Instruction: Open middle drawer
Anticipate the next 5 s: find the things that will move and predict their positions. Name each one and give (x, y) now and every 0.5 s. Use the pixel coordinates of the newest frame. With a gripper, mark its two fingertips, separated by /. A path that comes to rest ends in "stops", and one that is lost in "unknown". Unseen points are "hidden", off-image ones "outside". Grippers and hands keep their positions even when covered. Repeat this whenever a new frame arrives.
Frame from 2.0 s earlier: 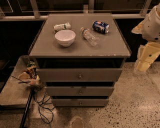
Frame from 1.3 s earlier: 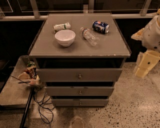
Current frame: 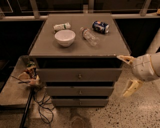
robot gripper: (117, 57)/(123, 96) (110, 64)/(117, 102) (104, 70)/(111, 107) (99, 75)/(106, 110) (98, 77)/(103, 109) (102, 76)/(104, 107) (100, 77)/(102, 107) (97, 81)/(100, 109) (97, 84)/(99, 110) (97, 86)/(98, 111) (96, 84)/(97, 108)

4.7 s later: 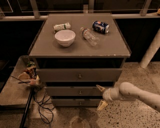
robot gripper: (96, 86)/(98, 110) (96, 83)/(96, 107) (97, 83)/(96, 105) (97, 84)/(95, 104) (98, 84)/(94, 104) (96, 85)/(94, 97) (96, 86)/(94, 94) (96, 86)/(94, 93) (95, 86)/(94, 92) stops

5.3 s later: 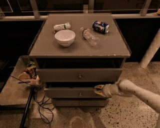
robot gripper: (94, 88)/(94, 91) (94, 88)/(94, 91) (94, 88)/(94, 92) (94, 89)/(94, 92) (95, 90)/(94, 91) (95, 90)/(95, 91) (95, 90)/(95, 91) (98, 87)/(97, 100) (101, 84)/(99, 109) (99, 85)/(97, 109) (99, 85)/(96, 108)

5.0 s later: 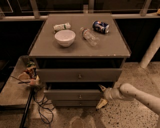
gray drawer with metal knob: (80, 91) (80, 92) (80, 93) (80, 94) (80, 95) (80, 96) (80, 96) (80, 95) (80, 96) stops
robot gripper: (99, 85)/(96, 108) (98, 88)/(96, 103) (96, 91)/(96, 98) (97, 93)/(96, 100) (97, 95)/(96, 102) (97, 97)/(96, 104) (97, 96)/(96, 104) (97, 96)/(96, 103) (97, 97)/(96, 104) (98, 99)/(97, 106) (98, 99)/(97, 106)

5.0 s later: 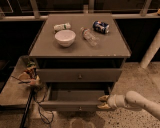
robot gripper: (98, 99)/(97, 106) (98, 99)/(97, 106) (98, 98)/(97, 105) (100, 101)/(99, 107) (105, 110)/(105, 112) (108, 116)/(108, 118) (104, 109)/(104, 111) (102, 107)/(102, 115) (105, 98)/(106, 126) (104, 96)/(104, 125) (102, 96)/(102, 125)

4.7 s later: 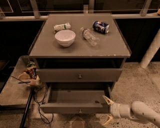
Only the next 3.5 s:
robot gripper: (103, 96)/(103, 125) (102, 96)/(102, 124) (101, 99)/(100, 120) (101, 103)/(100, 114) (104, 110)/(105, 111) (113, 122)/(114, 126) (106, 114)/(106, 117) (96, 105)/(96, 106)

